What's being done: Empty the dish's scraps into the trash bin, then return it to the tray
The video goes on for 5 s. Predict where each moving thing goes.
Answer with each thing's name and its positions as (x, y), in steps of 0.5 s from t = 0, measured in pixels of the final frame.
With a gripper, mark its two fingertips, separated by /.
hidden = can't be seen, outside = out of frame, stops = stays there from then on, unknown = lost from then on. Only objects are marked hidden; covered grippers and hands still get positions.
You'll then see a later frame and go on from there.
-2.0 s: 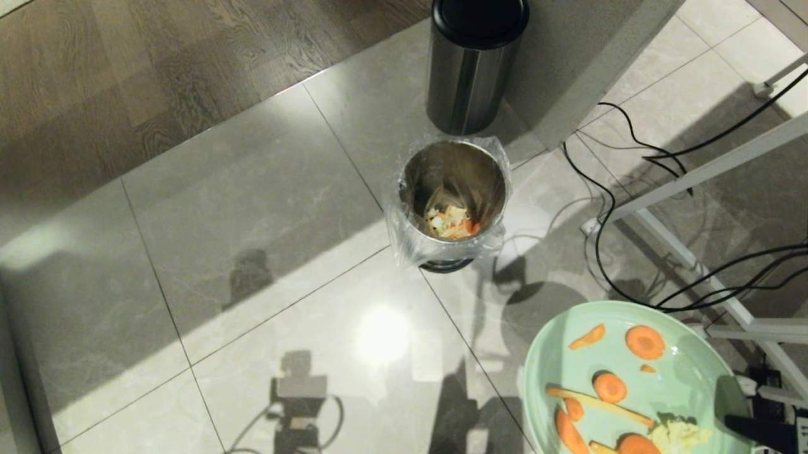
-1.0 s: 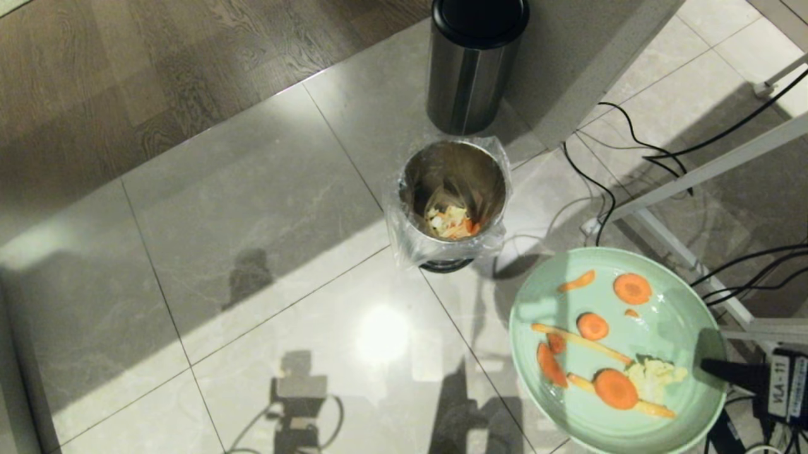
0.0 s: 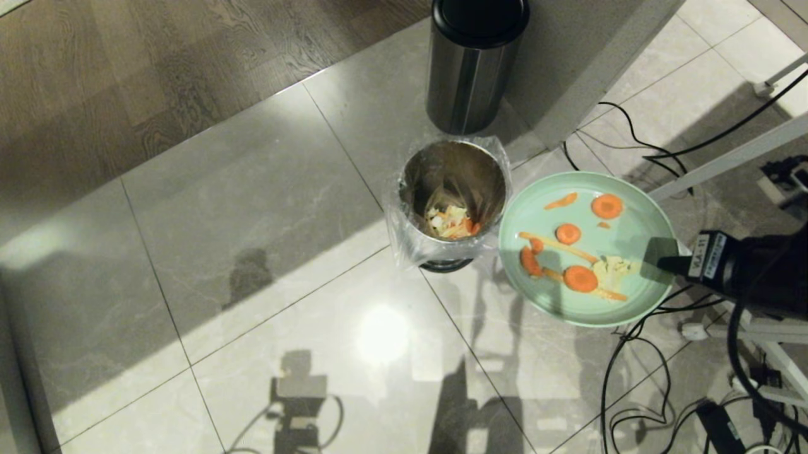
light green plate: (588, 248) (563, 199) (545, 165) (534, 143) (520, 122) (509, 106) (502, 92) (494, 79) (473, 73) (453, 68) (456, 78)
large ringed carrot slice: (607, 206) (582, 162) (561, 128) (545, 105) (529, 81) (516, 63) (504, 48) (492, 33) (469, 25) (447, 19) (445, 36)
large carrot slice: (581, 279) (556, 228) (541, 196) (533, 175) (521, 161) (510, 152) (502, 143) (494, 133) (473, 129) (454, 126) (459, 134)
small carrot slice: (568, 233) (545, 188) (528, 159) (516, 140) (502, 121) (490, 112) (479, 110) (468, 107) (449, 102) (432, 98) (434, 111)
pale cabbage leaf: (612, 270) (587, 219) (569, 185) (558, 163) (545, 143) (535, 125) (528, 109) (522, 93) (504, 86) (486, 84) (474, 115)
short carrot peel: (562, 202) (540, 159) (521, 131) (507, 111) (491, 91) (478, 76) (467, 64) (457, 52) (434, 47) (413, 43) (412, 58)
long thin carrot strip: (557, 246) (537, 200) (521, 172) (511, 154) (496, 137) (484, 128) (477, 124) (470, 119) (452, 113) (434, 109) (437, 122)
long thin carrot strip: (586, 285) (561, 234) (546, 201) (537, 180) (525, 163) (517, 150) (511, 139) (505, 128) (489, 122) (472, 118) (475, 130)
carrot wedge: (530, 261) (512, 216) (500, 189) (492, 172) (482, 156) (475, 146) (470, 140) (466, 134) (451, 131) (436, 128) (439, 135)
tiny carrot bit: (603, 224) (578, 179) (558, 146) (545, 123) (530, 100) (518, 82) (508, 67) (498, 51) (477, 44) (456, 38) (453, 52)
robot's right gripper: (657, 264)/(660, 265) (623, 205)/(626, 207) (605, 166)/(608, 167) (595, 138)/(598, 139) (577, 112)/(580, 112) (570, 96)/(573, 96) (569, 65)/(572, 64) (553, 54)/(556, 52) (535, 38)/(538, 36) (512, 37)/(515, 35) (511, 45)/(515, 43)

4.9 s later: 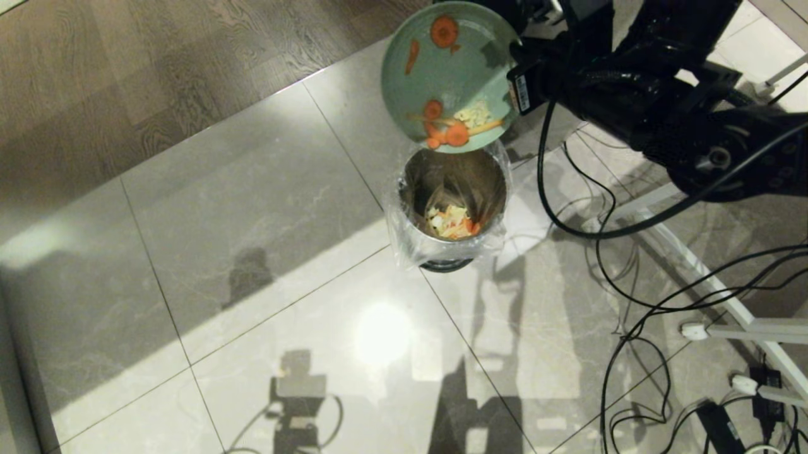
light green plate: (454, 77) (458, 79) (460, 68) (455, 67) (452, 64) (450, 59) (461, 73) (477, 77) (495, 81) (485, 76) (489, 60)
large ringed carrot slice: (444, 32) (447, 51) (448, 95) (441, 92) (437, 91) (445, 182) (454, 222) stops
large carrot slice: (457, 134) (463, 142) (454, 222) stops
small carrot slice: (433, 110) (438, 115) (439, 113) (433, 112) (428, 111) (465, 224) stops
pale cabbage leaf: (473, 115) (477, 116) (480, 108) (474, 102) (470, 96) (468, 94) (475, 107) (486, 107) (502, 105) (493, 101) (494, 89)
short carrot peel: (412, 57) (414, 61) (414, 54) (403, 56) (394, 58) (387, 53) (396, 76) (410, 88) (431, 95) (422, 91) (420, 75)
long thin carrot strip: (434, 120) (443, 126) (448, 125) (443, 122) (441, 121) (442, 227) stops
long thin carrot strip: (473, 130) (480, 129) (482, 122) (477, 118) (473, 113) (452, 231) stops
carrot wedge: (437, 135) (444, 136) (451, 130) (445, 128) (442, 127) (433, 230) stops
tiny carrot bit: (453, 49) (453, 61) hidden hidden hidden (421, 94) (428, 110) (440, 113) (457, 113) (449, 109) (449, 95)
robot's right gripper: (511, 45)/(514, 43) (514, 43)/(517, 40) (517, 28)/(520, 24) (510, 19)/(513, 16) (505, 16)/(508, 12) (516, 1)/outside (529, 18)/(532, 13) (547, 27)/(551, 22) (566, 27)/(570, 22) (561, 23)/(565, 18) outside

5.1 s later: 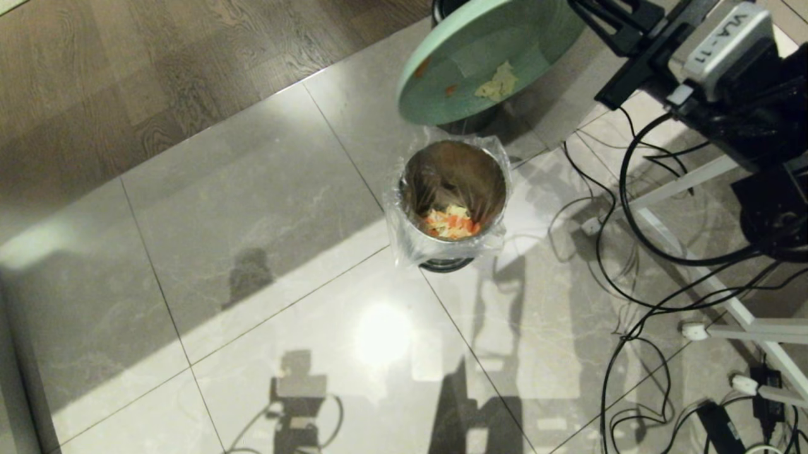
light green plate: (494, 53) (503, 16) (499, 10) (492, 6) (487, 8) (482, 20) (476, 32) (470, 17) (467, 1) (463, 0) hidden
pale cabbage leaf: (497, 83) (510, 41) (505, 32) (508, 84) (508, 159) (508, 159) (508, 159) (508, 159) (508, 159) (508, 159) hidden
short carrot peel: (422, 68) (425, 30) (415, 28) (408, 25) (404, 28) (399, 42) (395, 57) (391, 34) (394, 9) hidden hidden
tiny carrot bit: (451, 88) (457, 48) (451, 38) (447, 33) (443, 37) (435, 51) (426, 66) (423, 49) (427, 21) (429, 6) hidden

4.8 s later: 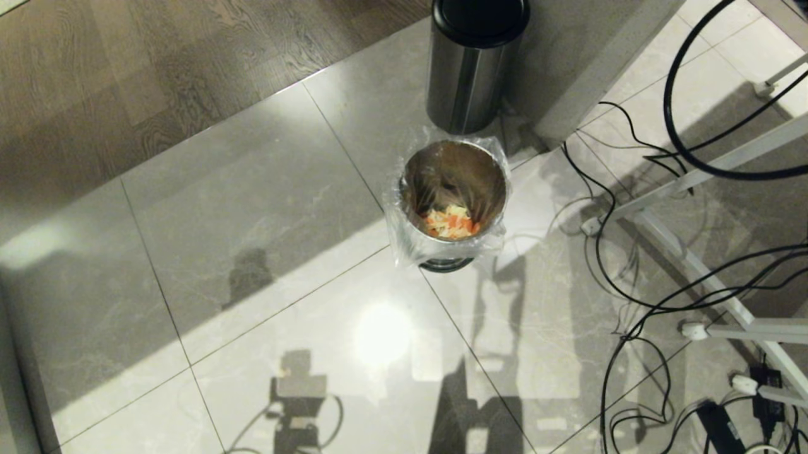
light green plate: hidden hidden hidden hidden hidden hidden (533, 5) (530, 56) (538, 138) (568, 199) (605, 227)
short carrot peel: hidden hidden hidden hidden (441, 125) (431, 109) (415, 82) (409, 72) stops
tiny carrot bit: hidden hidden hidden hidden hidden hidden (473, 52) (474, 109) (487, 183) (518, 223) (551, 238)
robot's right gripper: outside outside outside outside outside outside outside outside (613, 112)/(616, 109) (643, 186)/(646, 186) (676, 238)/(679, 238)

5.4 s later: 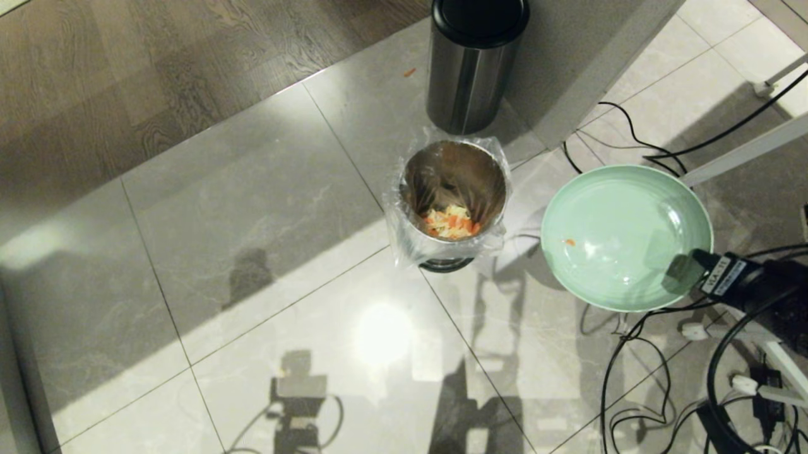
light green plate: (626, 238) (647, 288) (689, 348) (712, 408) (723, 443) stops
large ringed carrot slice: (454, 222) (454, 222) (454, 222) (454, 222) (454, 222) (454, 222) (454, 222) (454, 222) (452, 233) (449, 251) (448, 264)
large carrot slice: (454, 222) (454, 222) (454, 222) (454, 222) (454, 222) (454, 222) (454, 222) (454, 222) (452, 233) (449, 251) (448, 264)
small carrot slice: (465, 224) (465, 224) (465, 224) (465, 224) (465, 224) (465, 224) (465, 224) (464, 225) (462, 235) (458, 253) (456, 265)
short carrot peel: (409, 72) (409, 72) (409, 72) (409, 72) (409, 72) (409, 72) (409, 72) (409, 73) (409, 93) (411, 124) (412, 154)
long thin carrot strip: (442, 227) (442, 227) (442, 227) (442, 227) (442, 227) (442, 227) (442, 227) (442, 227) (440, 237) (438, 254) (438, 265)
long thin carrot strip: (452, 231) (452, 231) (452, 231) (452, 231) (452, 231) (452, 231) (452, 231) (452, 231) (450, 240) (447, 256) (446, 267)
carrot wedge: (433, 230) (433, 230) (433, 230) (433, 230) (433, 230) (433, 230) (433, 230) (433, 230) (431, 239) (431, 248) hidden
tiny carrot bit: (569, 242) (588, 291) (621, 346) (641, 408) (653, 444) stops
robot's right gripper: (695, 255)/(698, 256) (720, 300)/(723, 301) (776, 363)/(780, 364) outside outside stops

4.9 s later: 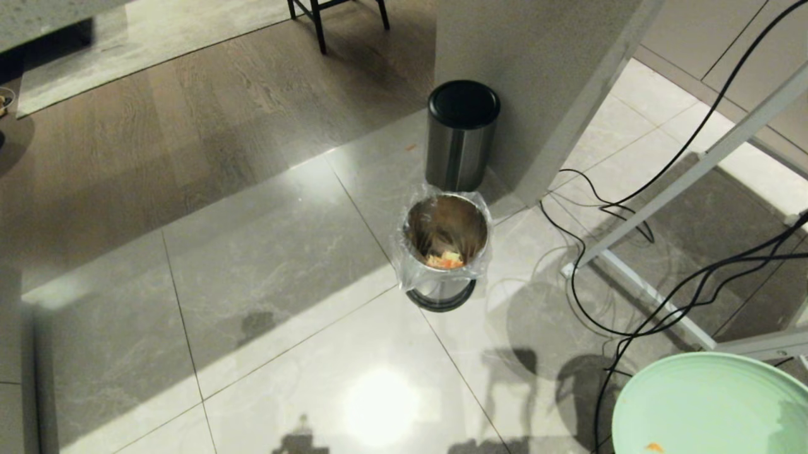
short carrot peel: (412, 146) (412, 174) (412, 202) (412, 226) (412, 237) (412, 240) stops

